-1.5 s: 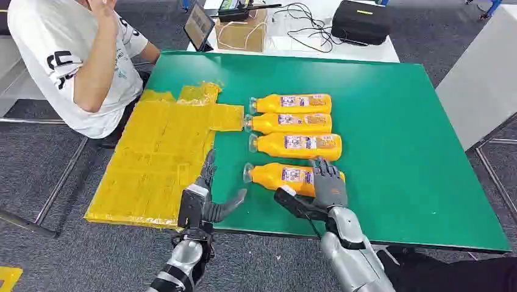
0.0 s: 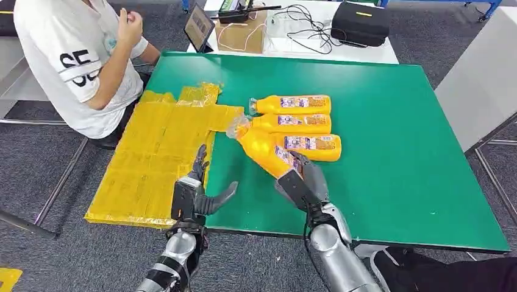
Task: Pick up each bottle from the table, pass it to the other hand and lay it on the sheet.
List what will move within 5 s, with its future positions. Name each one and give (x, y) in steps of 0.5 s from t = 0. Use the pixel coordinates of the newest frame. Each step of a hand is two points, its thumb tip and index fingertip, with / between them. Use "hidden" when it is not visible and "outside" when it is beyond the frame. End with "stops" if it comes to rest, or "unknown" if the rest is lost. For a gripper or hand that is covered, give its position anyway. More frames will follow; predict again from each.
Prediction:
orange detergent bottle: (269, 152) (251, 154) (234, 156) (216, 156) (199, 151) (184, 152) (174, 162) (171, 171) stops
orange detergent bottle: (296, 146) (301, 159) (306, 173) (310, 184) (310, 190) stops
left robot hand: (236, 183)/(204, 145) (234, 182)/(205, 148) (232, 180)/(206, 151) (227, 177)/(203, 151) (212, 168)/(183, 143) (201, 166)/(174, 140) (196, 175)/(180, 147) (197, 184)/(187, 155) (190, 191)/(187, 150) (184, 192)/(183, 150) (185, 191)/(180, 152)
right robot hand: (277, 185)/(292, 153) (258, 187)/(273, 156) (239, 190)/(255, 159) (226, 189)/(245, 157) (239, 174)/(268, 134) (250, 163)/(286, 119) (257, 157)/(293, 114) (255, 155)/(290, 111) (248, 166)/(275, 120) (256, 174)/(278, 132) (274, 184)/(291, 147)
person's right hand: (124, 9)/(134, 12) (175, 66)/(182, 72) (226, 123)/(229, 133) (268, 169)/(268, 182) (271, 171)/(268, 191) (239, 146)/(238, 166) (154, 83)/(162, 91) (121, 56)/(131, 62) (124, 52)/(134, 57) (95, 27)/(95, 27) (83, 33)/(76, 35)

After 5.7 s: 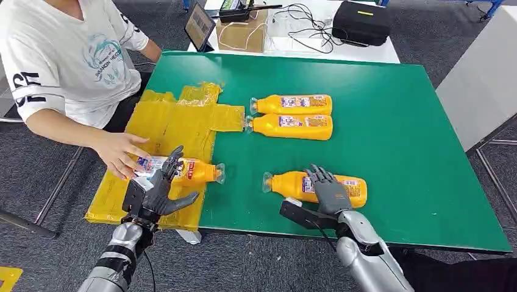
orange detergent bottle: (173, 171) (165, 133) (170, 103) (172, 90) stops
orange detergent bottle: (317, 187) (326, 196) (325, 188) (323, 184) (309, 177) (256, 155) (230, 149) (212, 159) (203, 153) (194, 147) (180, 150)
orange detergent bottle: (290, 126) (290, 126) (290, 126) (290, 126) (290, 126) (290, 126) (290, 126) (294, 128) (297, 156) (300, 183) (299, 185)
left robot hand: (197, 194)/(182, 147) (196, 195)/(180, 148) (198, 193)/(182, 145) (200, 190)/(185, 141) (207, 186)/(192, 139) (225, 182)/(209, 144) (238, 187)/(218, 155) (233, 187)/(207, 161) (222, 179)/(194, 155) (212, 170)/(182, 148) (187, 177)/(166, 145)
right robot hand: (296, 205)/(308, 168) (317, 215)/(336, 177) (328, 205)/(346, 171) (333, 200)/(350, 171) (321, 197)/(337, 172) (267, 194)/(286, 161) (246, 194)/(263, 156) (229, 201)/(246, 165) (231, 200)/(250, 158) (233, 199)/(255, 152) (250, 177)/(279, 132)
person's right hand: (149, 140)/(150, 156) (137, 115)/(139, 130) (139, 82)/(140, 93) (117, 42)/(113, 45) (86, 5)/(78, 0) (100, 10)/(95, 7) (170, 40)/(182, 44) (260, 121)/(267, 135) (259, 141)/(261, 156) (258, 161)/(255, 177) (169, 68)/(179, 79)

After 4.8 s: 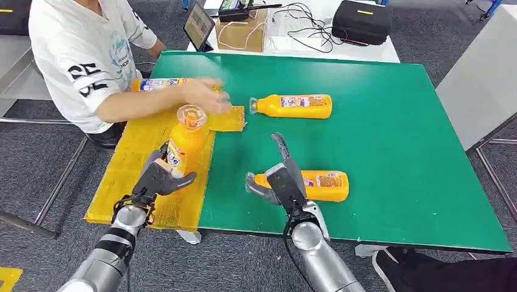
orange detergent bottle: (185, 144) (172, 160) (158, 165) (158, 163) (158, 165) (161, 166) (165, 165) (165, 165) (164, 163) (163, 140) (163, 109)
orange detergent bottle: (299, 185) (299, 185) (299, 185) (299, 185) (299, 185) (300, 181) (302, 175) (305, 175) (294, 164) (259, 144) (230, 141)
left robot hand: (195, 173)/(168, 144) (176, 181)/(164, 146) (168, 177)/(158, 150) (168, 178)/(156, 144) (163, 181)/(155, 141) (154, 183)/(158, 141) (145, 184)/(163, 142) (178, 178)/(188, 139) (203, 171)/(196, 135) (222, 171)/(207, 136) (234, 172)/(217, 139)
right robot hand: (247, 178)/(275, 135) (254, 174)/(284, 129) (250, 174)/(278, 128) (247, 175)/(274, 131) (261, 178)/(287, 139) (281, 180)/(304, 146) (297, 179)/(317, 150) (315, 187)/(332, 160) (307, 189)/(324, 161) (273, 185)/(290, 150) (244, 185)/(262, 149)
person's right hand: (221, 82)/(229, 98) (90, 47)/(103, 51) (90, 45)/(103, 49) (101, 58)/(108, 65) (105, 59)/(112, 68) (105, 72)/(112, 82) (105, 98)/(111, 109) (126, 142)/(113, 162) (134, 147)/(125, 167) (129, 125)/(127, 141) (119, 85)/(128, 97)

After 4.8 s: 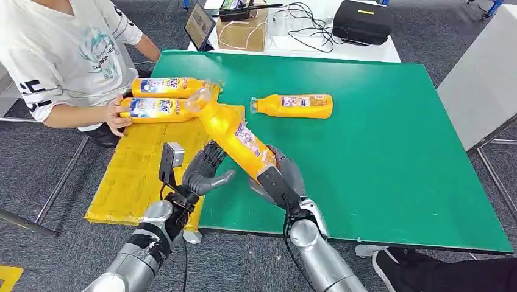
orange detergent bottle: (236, 139) (222, 145) (212, 148) (196, 140) (172, 136) (155, 161) (156, 160) (157, 161) (157, 161) (157, 147) (157, 129)
left robot hand: (234, 172)/(217, 142) (232, 171)/(218, 136) (232, 170)/(216, 134) (212, 161)/(185, 134) (181, 156)/(160, 123) (179, 172)/(163, 146) (179, 172)/(163, 139) (172, 178)/(165, 136) (181, 170)/(164, 129) (200, 169)/(181, 130) (220, 171)/(202, 133)
right robot hand: (250, 182)/(268, 146) (235, 189)/(253, 152) (222, 197)/(240, 156) (233, 187)/(257, 140) (254, 163)/(286, 119) (251, 165)/(281, 121) (249, 167)/(276, 122) (251, 165)/(276, 126) (256, 170)/(281, 133) (259, 177)/(286, 138) (261, 184)/(291, 142)
person's right hand: (122, 96)/(129, 109) (116, 70)/(125, 80) (110, 49)/(122, 58) (109, 49)/(119, 57) (128, 41)/(133, 44) (246, 88)/(257, 87) (251, 93)/(262, 94) (262, 97)/(263, 108) (187, 87)/(188, 96) (153, 94)/(155, 105) (135, 107)/(138, 122)

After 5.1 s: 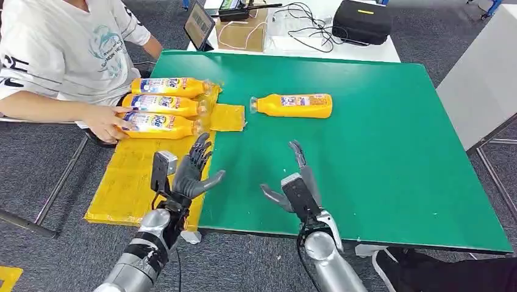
orange detergent bottle: (292, 105) (292, 105) (292, 105) (292, 105) (295, 107) (295, 113) (292, 126) (290, 131) (287, 139) (285, 147) (284, 161)
left robot hand: (224, 172)/(207, 134) (224, 171)/(206, 133) (225, 170)/(205, 132) (225, 169)/(204, 131) (225, 169)/(203, 130) (225, 169)/(202, 130) (224, 170)/(199, 132) (219, 168)/(193, 129) (217, 167)/(191, 128) (218, 168)/(191, 129) (225, 170)/(198, 130)
right robot hand: (262, 186)/(292, 143) (262, 185)/(293, 142) (262, 184)/(294, 141) (262, 184)/(295, 140) (262, 183)/(295, 140) (262, 185)/(295, 142) (263, 192)/(296, 148) (261, 193)/(294, 148) (262, 193)/(295, 149) (264, 195)/(298, 150) (266, 197)/(299, 153)
person's right hand: (132, 110)/(134, 126) (149, 94)/(154, 105) (167, 77)/(173, 85) (185, 61)/(193, 65) (251, 86)/(246, 100) (276, 100)/(263, 121) (273, 112)/(258, 132) (271, 118)/(256, 138) (267, 125)/(252, 147) (266, 132)/(250, 154) (264, 145)/(247, 166)

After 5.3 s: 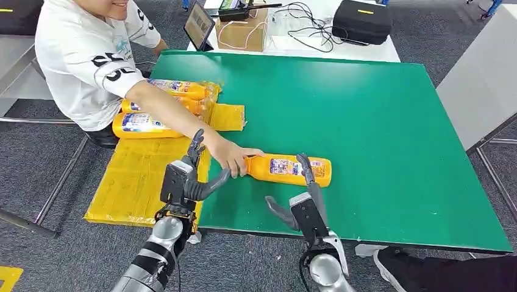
orange detergent bottle: (284, 169) (284, 181) (284, 190) (283, 188) (282, 185) (281, 182) (286, 175) (291, 168) (285, 158) (261, 145) (242, 134)
left robot hand: (229, 171)/(202, 130) (228, 173)/(200, 131) (230, 176)/(201, 136) (232, 174)/(203, 135) (233, 173)/(205, 134) (235, 171)/(207, 134) (233, 169)/(206, 131) (231, 166)/(206, 128) (234, 167)/(211, 129) (245, 173)/(223, 138) (254, 177)/(233, 145)
right robot hand: (267, 198)/(301, 155) (267, 198)/(302, 155) (272, 199)/(305, 159) (276, 197)/(306, 158) (280, 194)/(308, 157) (284, 192)/(309, 156) (293, 190)/(311, 157) (302, 188)/(314, 158) (298, 186)/(308, 156) (274, 184)/(287, 149) (254, 182)/(271, 143)
person's right hand: (263, 152)/(246, 173) (263, 164)/(243, 185) (263, 173)/(242, 194) (214, 143)/(201, 159) (165, 113)/(160, 125) (115, 82)/(119, 91) (120, 88)/(123, 97) (125, 94)/(127, 104) stops

